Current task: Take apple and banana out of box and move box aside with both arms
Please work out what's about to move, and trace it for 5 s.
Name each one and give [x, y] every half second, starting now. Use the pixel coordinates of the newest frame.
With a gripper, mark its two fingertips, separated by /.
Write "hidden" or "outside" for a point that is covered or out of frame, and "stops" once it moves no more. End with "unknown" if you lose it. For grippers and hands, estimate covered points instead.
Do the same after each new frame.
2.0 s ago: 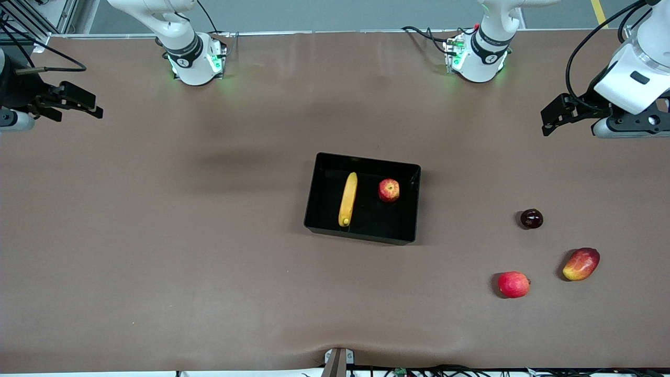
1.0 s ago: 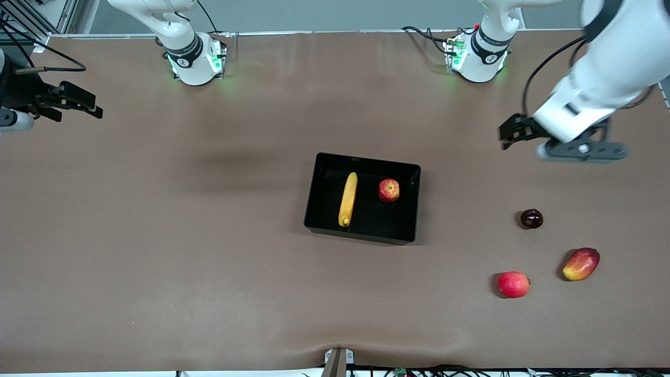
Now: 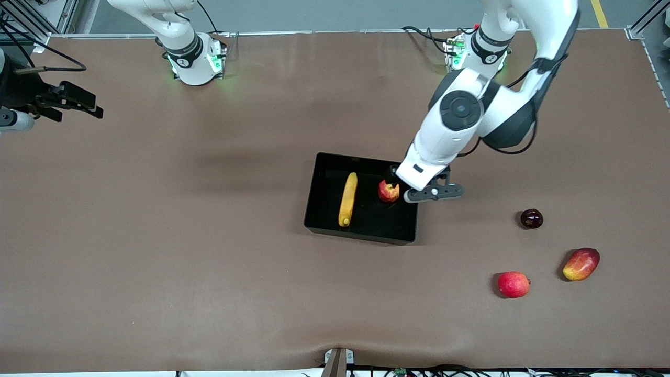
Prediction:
red-yellow apple: [388, 190] [388, 190] hidden hidden hidden hidden [465, 224] [498, 239] [531, 253] hidden hidden
robot's left gripper: [393, 185]/[425, 182] [377, 191]/[406, 188] [371, 187]/[399, 184] [376, 188]/[401, 185] [379, 191]/[397, 189] [392, 198]/[414, 194] [461, 219]/[485, 218] [526, 234]/[550, 237] [543, 249]/[565, 254] [544, 258]/[570, 263] [522, 258]/[555, 265]
robot's right gripper: [63, 118]/[101, 115] [63, 118]/[101, 115] [63, 118]/[101, 115] [63, 118]/[101, 115] [63, 118]/[101, 115] [63, 118]/[101, 115] [63, 118]/[101, 115] [63, 118]/[100, 115] [61, 123]/[99, 119] [63, 126]/[101, 122] [77, 134]/[114, 129]

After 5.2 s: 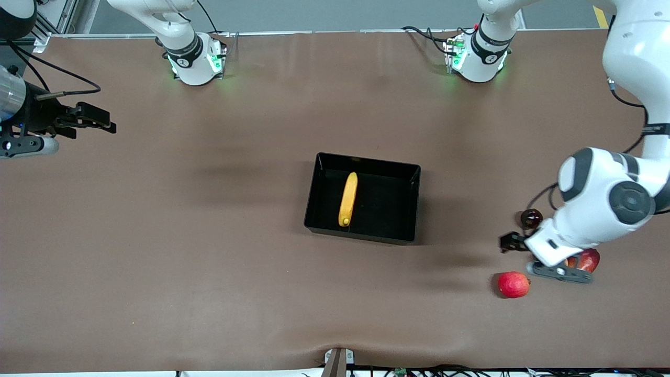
yellow banana: [348, 199] [348, 199] [348, 199] [348, 199] [351, 197] hidden hidden [374, 187] hidden hidden [501, 224]
robot's left gripper: [504, 251]/[537, 257] [413, 226]/[445, 228] [347, 207]/[377, 210] [328, 209]/[356, 213] [323, 215]/[350, 219] [326, 221]/[338, 222] [332, 221]/[341, 222] [376, 231]/[376, 231] [429, 244]/[429, 244] [477, 246]/[477, 246] [501, 245]/[501, 245]
robot's right gripper: [77, 134]/[114, 129] [80, 134]/[116, 129] [88, 130]/[124, 126] [89, 129]/[125, 126] [89, 129]/[125, 126] [89, 129]/[125, 126] [99, 140]/[133, 135] [152, 166]/[185, 161] [226, 185]/[257, 185] [273, 198]/[301, 199] [296, 192]/[318, 194]

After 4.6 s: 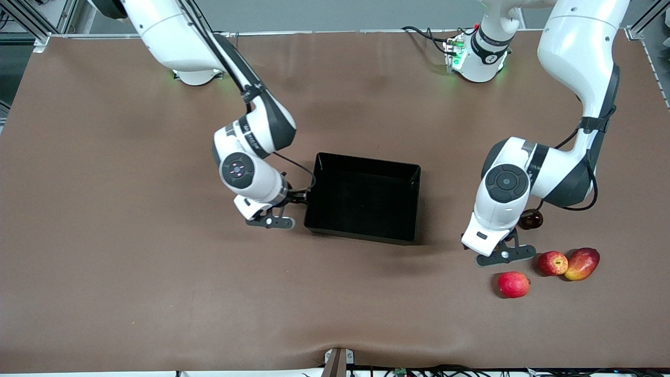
yellow banana: hidden [501, 224] [501, 227] [500, 230] [500, 232] [499, 232] [497, 233] [491, 242] stops
black box: [363, 198] [363, 198] [342, 205] [321, 212] [250, 218] [175, 209] [136, 199] [141, 192] stops
robot's left gripper: [485, 245]/[485, 245] [502, 246]/[502, 246] [514, 255]/[514, 255] [511, 264]/[511, 264] [508, 264]/[508, 264] [510, 265]/[510, 265] [499, 268]/[517, 262] [482, 269]/[511, 259] [471, 270]/[501, 261] [462, 271]/[494, 263] [466, 264]/[501, 258]
robot's right gripper: [279, 199]/[307, 201] [299, 192]/[317, 193] [307, 194]/[309, 195] [275, 201]/[277, 201] [191, 203]/[193, 204] [118, 201]/[120, 202] [87, 196]/[88, 196] [92, 191]/[95, 190] [63, 211]/[84, 197] [54, 246]/[84, 220] [64, 216]/[98, 198]

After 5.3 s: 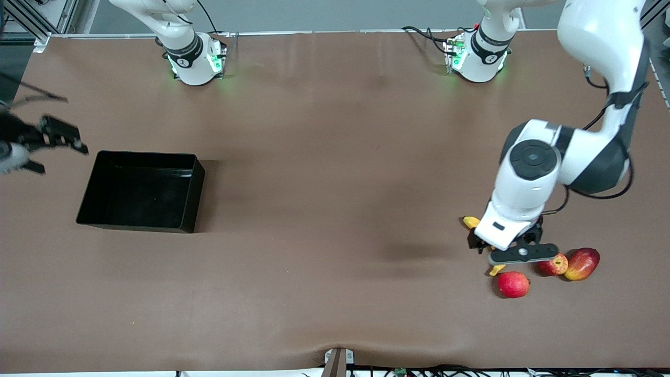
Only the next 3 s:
robot's left gripper: [481, 250]/[518, 246] [520, 222]/[560, 221] [545, 208]/[590, 206] [552, 181]/[599, 180] [555, 150]/[602, 151] [554, 140]/[600, 140] [550, 139]/[595, 141]
robot's right gripper: [45, 167]/[85, 149] [32, 121]/[77, 114] [25, 126]/[71, 119] [34, 126]/[79, 118] stops

